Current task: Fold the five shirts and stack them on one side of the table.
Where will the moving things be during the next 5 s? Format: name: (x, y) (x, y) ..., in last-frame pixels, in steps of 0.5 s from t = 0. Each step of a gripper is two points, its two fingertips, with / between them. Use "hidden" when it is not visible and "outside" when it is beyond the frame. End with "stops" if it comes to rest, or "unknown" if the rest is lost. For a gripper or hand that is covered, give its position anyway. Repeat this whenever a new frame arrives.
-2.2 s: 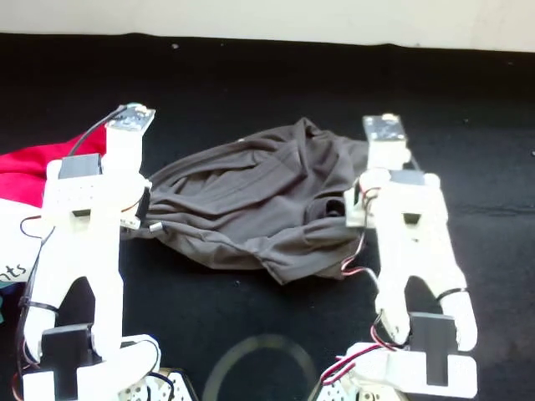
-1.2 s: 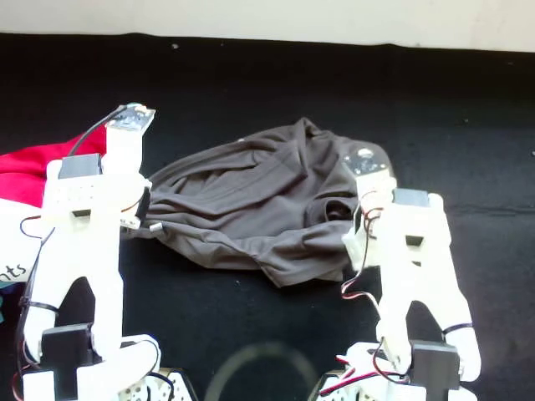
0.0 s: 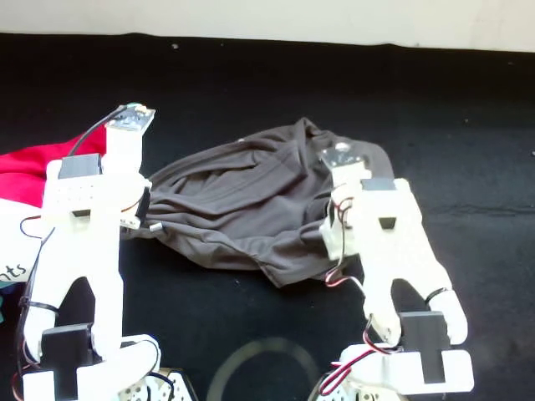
gray T-shirt: (272, 203) (275, 201) (278, 201) (281, 200) (289, 190) (314, 168) (320, 180) (294, 211) stops
left gripper: (138, 226)/(131, 226) (146, 230)/(139, 230) (155, 233)/(148, 233) (162, 232)/(155, 232) (155, 203)/(148, 203) (150, 153)/(141, 153) (173, 191)/(165, 191) (186, 264)/(174, 261) (186, 274)/(157, 265) (185, 282)/(161, 274) (184, 287)/(174, 283)
right gripper: (342, 258)/(354, 254) (352, 253)/(361, 250) (358, 256)/(366, 254) (365, 259)/(373, 257) (403, 202)/(412, 202) (463, 127)/(473, 127) (456, 150)/(467, 151) (406, 220)/(415, 221) stops

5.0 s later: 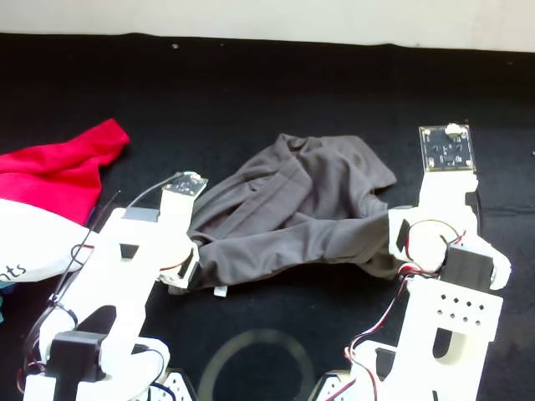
gray T-shirt: (293, 214) (294, 212) (309, 186) (323, 161) (323, 156) (319, 172) (318, 188) (318, 228) (311, 238) (294, 201) (284, 202)
left gripper: (184, 287)/(174, 283) (181, 280)/(175, 277) (164, 214)/(156, 213) (147, 148)/(138, 148) (128, 129)/(118, 129) (94, 161)/(82, 160) (72, 169)/(59, 167) (65, 185)/(51, 183) (74, 178)/(60, 177) (115, 131)/(103, 131) (143, 118)/(135, 118)
right gripper: (404, 223)/(413, 224) (404, 223)/(413, 224) (437, 168)/(447, 170) (469, 114)/(481, 115) (501, 76)/(514, 78) (525, 77)/(531, 79) (533, 82)/(533, 84) (533, 147)/(533, 150) (529, 148)/(533, 151) (499, 53)/(512, 55) (449, 75)/(459, 77)

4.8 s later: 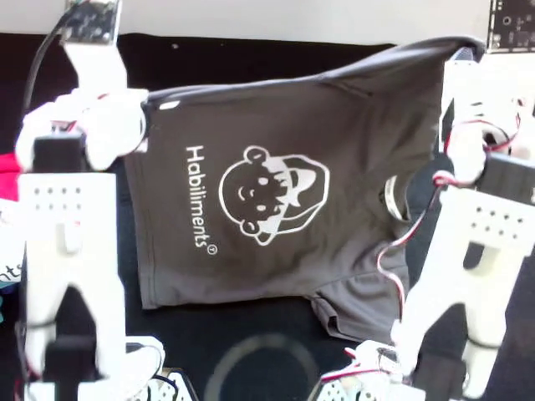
gray T-shirt: (286, 195) (282, 213) (280, 227) (281, 234) (282, 244) stops
left gripper: (137, 105)/(128, 105) (152, 137)/(145, 137) (160, 173)/(153, 172) (155, 207)/(148, 206) (152, 253)/(146, 252) (153, 272)/(146, 271) (158, 283)/(147, 282) (165, 294)/(149, 292) (159, 262)/(140, 259) (153, 227)/(137, 225) (143, 210)/(135, 208)
right gripper: (467, 49)/(478, 52) (421, 115)/(430, 115) (393, 165)/(401, 165) (395, 190)/(403, 190) (391, 241)/(399, 241) (399, 276)/(407, 276) (397, 294)/(410, 293) (392, 310)/(410, 306) (384, 276)/(403, 272) (376, 243)/(393, 241) (383, 236)/(392, 234)

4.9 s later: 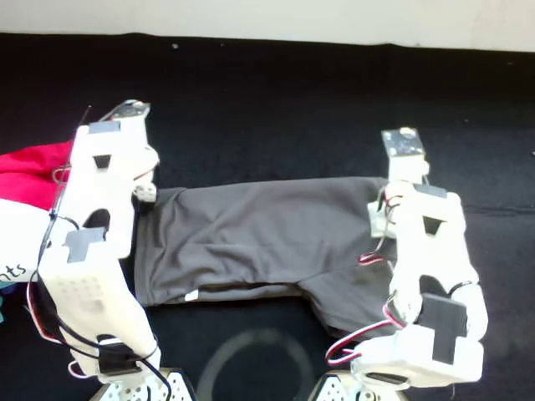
gray T-shirt: (283, 247) (283, 247) (283, 247) (285, 246) (285, 246) (284, 246) (286, 240) (289, 216) (289, 213) stops
left gripper: (146, 214)/(138, 212) (131, 194)/(123, 192) (170, 197)/(161, 195) (150, 197)/(142, 195) (164, 196)/(156, 195) (176, 203)/(167, 201) (180, 227)/(172, 225) (186, 202)/(177, 200) (183, 207)/(174, 205) (179, 226)/(170, 224) (175, 248)/(166, 246)
right gripper: (379, 239)/(388, 237) (399, 222)/(407, 222) (374, 206)/(382, 205) (391, 218)/(400, 217) (383, 213)/(391, 212) (373, 216)/(381, 214) (359, 233)/(368, 231) (360, 206)/(369, 204) (365, 198)/(373, 197) (362, 237)/(370, 235) (355, 286)/(366, 282)

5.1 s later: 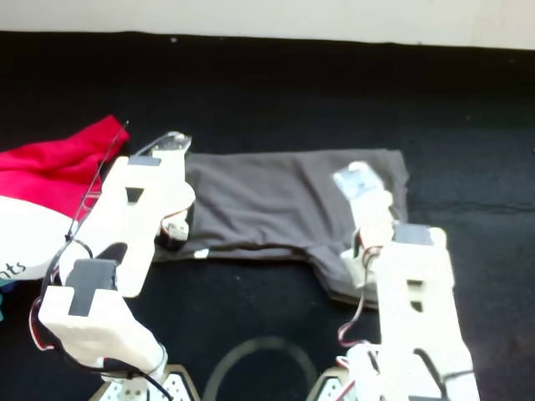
right gripper: (356, 280)/(368, 275) (346, 311)/(365, 294) (344, 299)/(364, 282) (353, 279)/(372, 263) (359, 272)/(378, 256) (339, 281)/(359, 267) (338, 286)/(350, 278) (338, 289)/(346, 283) (356, 267)/(367, 259) (369, 233)/(380, 227) (380, 198)/(390, 194)

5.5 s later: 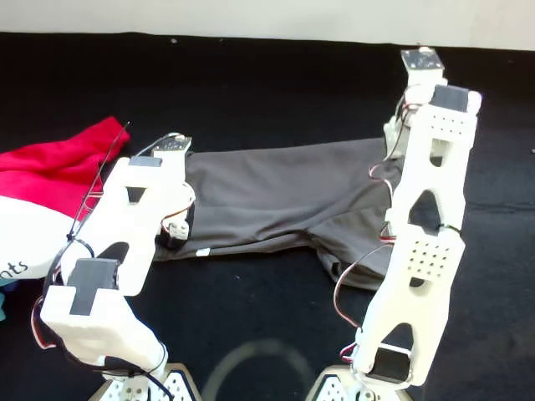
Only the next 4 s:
right gripper: (391, 162)/(400, 161) (368, 214)/(383, 208) (345, 267)/(366, 255) (341, 271)/(364, 258) (347, 269)/(364, 258) (350, 271)/(361, 263) (350, 271)/(363, 262) (350, 272)/(365, 262) (342, 274)/(360, 261)

